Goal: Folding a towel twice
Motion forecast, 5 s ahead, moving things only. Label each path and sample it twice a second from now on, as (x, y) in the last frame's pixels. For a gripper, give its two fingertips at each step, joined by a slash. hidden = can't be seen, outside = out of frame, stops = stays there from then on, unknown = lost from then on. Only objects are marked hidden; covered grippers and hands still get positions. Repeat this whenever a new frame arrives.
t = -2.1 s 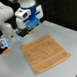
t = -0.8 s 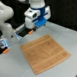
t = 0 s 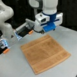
gripper: (43, 33)/(53, 30) (49, 37)/(59, 34) (51, 41)/(61, 39) (54, 41)/(64, 40) (60, 44)/(70, 42) (63, 48)/(73, 47) (63, 51)/(73, 51) (63, 54)/(74, 54) (63, 54)/(73, 55) (62, 55)/(72, 55) (62, 55)/(72, 55)

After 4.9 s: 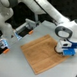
orange-brown towel: (45, 54) (45, 54) (44, 54) (44, 54) (42, 53) (40, 53) (39, 53) (39, 49) (38, 48) (39, 46) (39, 46)
gripper: (62, 55)/(72, 55) (62, 55)/(72, 55) (64, 55)/(70, 55) (65, 55)/(66, 55) (64, 50)/(64, 50) (56, 44)/(57, 44) (50, 42)/(50, 42) (47, 37)/(48, 37) (45, 34)/(46, 34) (47, 34)/(47, 34) (49, 35)/(49, 35)

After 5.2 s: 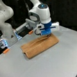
gripper: (49, 35)/(49, 35) (49, 34)/(49, 34) (47, 34)/(48, 34) (44, 34)/(51, 33) (41, 29)/(49, 29) (42, 31)/(50, 30) (47, 32)/(56, 30) (49, 33)/(57, 30) (50, 37)/(58, 35) (52, 37)/(60, 36) (52, 38)/(60, 37)

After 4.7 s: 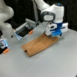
gripper: (52, 38)/(60, 36) (52, 39)/(60, 37) (52, 39)/(60, 38) (52, 39)/(60, 38) (52, 40)/(60, 39) (52, 40)/(60, 40) (52, 40)/(60, 39) (53, 40)/(59, 40) (55, 40)/(57, 40) (56, 39)/(57, 39) (53, 33)/(53, 33)

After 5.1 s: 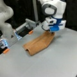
orange-brown towel: (39, 44) (39, 43) (37, 44) (36, 45) (35, 46) (34, 47) (34, 47) (34, 47) (34, 47) (35, 47) (35, 47)
gripper: (52, 33)/(53, 33) (50, 33)/(50, 33) (46, 34)/(46, 34) (41, 38)/(42, 37) (37, 41)/(38, 41) (33, 48)/(33, 47) (30, 53)/(30, 53) (32, 51)/(33, 51) (33, 51)/(34, 50) (32, 53)/(35, 49) (31, 54)/(36, 48)

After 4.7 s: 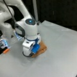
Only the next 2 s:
gripper: (31, 54)/(36, 49) (30, 54)/(35, 48) (28, 53)/(33, 47) (27, 47)/(33, 41) (26, 41)/(32, 35)

